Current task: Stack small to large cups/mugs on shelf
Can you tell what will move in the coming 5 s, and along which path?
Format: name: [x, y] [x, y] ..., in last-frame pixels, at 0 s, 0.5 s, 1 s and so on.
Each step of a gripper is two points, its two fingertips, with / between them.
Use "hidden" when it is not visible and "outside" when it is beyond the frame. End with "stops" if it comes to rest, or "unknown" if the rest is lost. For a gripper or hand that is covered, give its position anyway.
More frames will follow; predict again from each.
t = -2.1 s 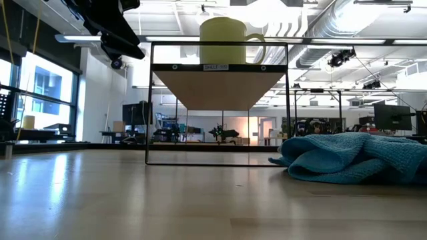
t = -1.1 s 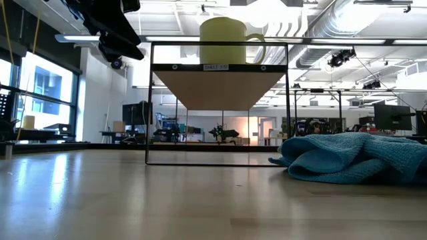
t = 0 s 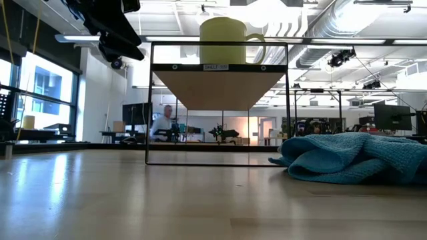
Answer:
purple translucent cup: hidden hidden hidden [426, 13] hidden hidden [217, 1] [210, 0] [221, 2] [251, 12] [256, 38]
robot's left gripper: [143, 58]/[140, 46] [143, 58]/[141, 47] [143, 58]/[141, 47] [140, 61]/[138, 50] [136, 66]/[132, 56] [131, 70]/[127, 60] [131, 70]/[126, 61] [132, 70]/[127, 60] [132, 69]/[127, 60] [132, 69]/[127, 60] [140, 60]/[135, 49]
robot's right gripper: outside outside outside outside outside outside outside outside outside outside [265, 18]/[265, 18]

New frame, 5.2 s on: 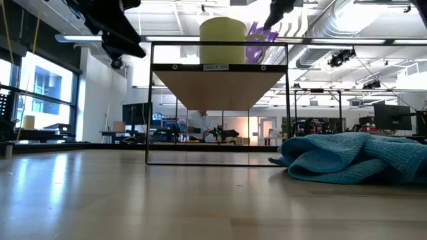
purple translucent cup: [258, 48] [251, 42] [249, 45] [257, 53] [269, 61] [269, 64] [260, 62] [248, 60] [239, 59] hidden hidden
robot's left gripper: [144, 55]/[140, 44] [150, 50]/[146, 38] [153, 46]/[151, 33] [154, 46]/[150, 34] [152, 47]/[149, 36] [152, 49]/[148, 38] [152, 48]/[149, 36] [152, 48]/[149, 36] [151, 49]/[148, 38] [149, 52]/[146, 41] [148, 54]/[146, 43]
robot's right gripper: [263, 31]/[263, 31] [254, 30]/[254, 30] [247, 35]/[247, 35] [257, 48]/[257, 48] [273, 52]/[273, 52] [274, 53]/[274, 53] [260, 46]/[260, 46] [243, 47]/[243, 47] [236, 49]/[236, 49] [234, 59]/[234, 59] [241, 54]/[241, 54]

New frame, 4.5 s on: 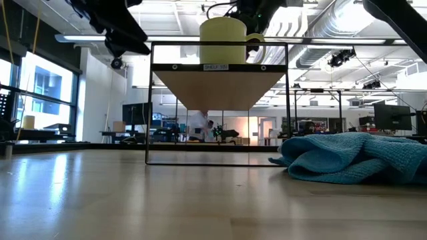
purple translucent cup: hidden hidden [265, 58] [265, 61] [271, 72] [301, 98] [316, 107] [312, 108] [308, 108] [305, 111] [307, 115]
robot's right gripper: [234, 59]/[234, 59] [241, 54]/[241, 54] [268, 48]/[268, 48] [273, 51]/[273, 51] [280, 58]/[280, 58] [305, 80]/[305, 80] [316, 92]/[316, 92] [307, 93]/[307, 93] [306, 93]/[306, 93] [300, 93]/[300, 93] [301, 99]/[301, 99]

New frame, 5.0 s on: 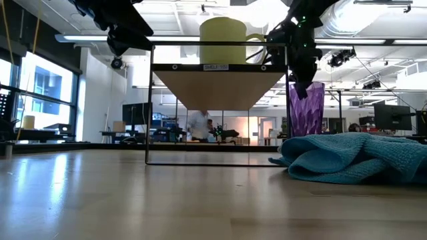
purple translucent cup: [307, 115] [303, 116] [302, 119] [300, 121] [300, 123] [300, 123] [300, 122] [301, 122] [301, 114] [296, 97] [280, 69]
robot's right gripper: [301, 99]/[301, 99] [298, 99]/[298, 99] [295, 98]/[295, 99] [302, 99]/[302, 100] [305, 98]/[306, 100] [304, 98]/[305, 100] [302, 98]/[303, 100] [304, 100]/[304, 100] [305, 94]/[305, 94] [302, 74]/[302, 74] [287, 47]/[287, 47]

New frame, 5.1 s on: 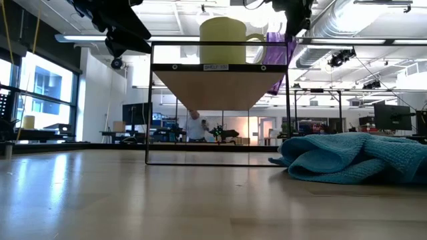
purple translucent cup: [276, 63] [257, 51] [242, 49] [238, 51] [234, 43] [236, 25] hidden hidden hidden hidden hidden
robot's left gripper: [152, 51]/[150, 39] [152, 50]/[151, 38] [151, 51]/[149, 40] [134, 73]/[133, 68] [139, 59]/[138, 60] [130, 34]/[132, 34] stops
robot's right gripper: [286, 43]/[286, 43] [269, 39]/[269, 39] [252, 35]/[252, 35] [246, 46]/[246, 46] [246, 33]/[246, 33] [255, 23]/[255, 23] [247, 32]/[247, 32] [239, 44]/[239, 44] [238, 45]/[238, 45] [235, 54]/[235, 54] [238, 51]/[238, 51]

